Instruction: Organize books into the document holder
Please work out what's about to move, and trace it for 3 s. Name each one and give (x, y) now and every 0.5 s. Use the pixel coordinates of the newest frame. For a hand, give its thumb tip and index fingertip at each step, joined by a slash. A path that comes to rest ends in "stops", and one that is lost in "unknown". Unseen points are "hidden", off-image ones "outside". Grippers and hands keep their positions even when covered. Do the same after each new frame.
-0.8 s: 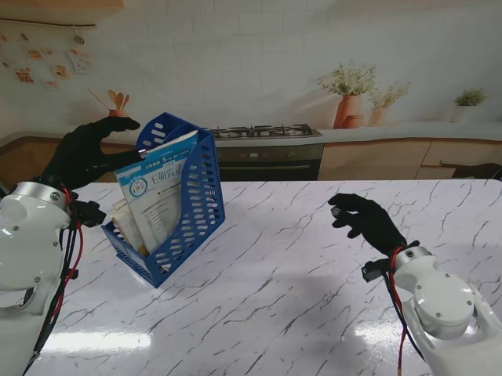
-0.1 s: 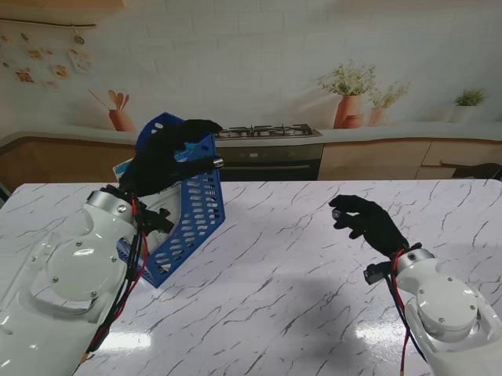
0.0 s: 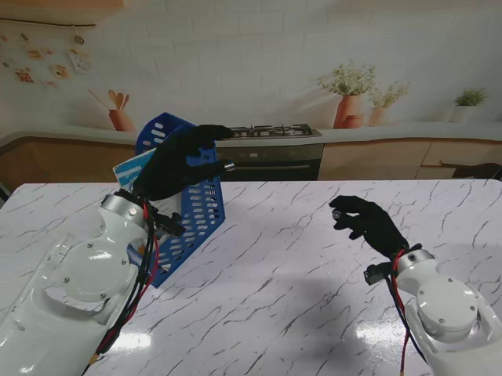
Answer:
left hand: (231, 166)/(234, 134) (244, 192)/(250, 168) (244, 213)/(251, 195) (235, 231)/(241, 218) (230, 242)/(235, 232) stops
right hand: (336, 215)/(329, 204) (333, 221)/(327, 212) (325, 227)/(319, 220) (314, 234)/(308, 229) (307, 239)/(301, 234) (305, 241)/(299, 236) (304, 242)/(299, 237)

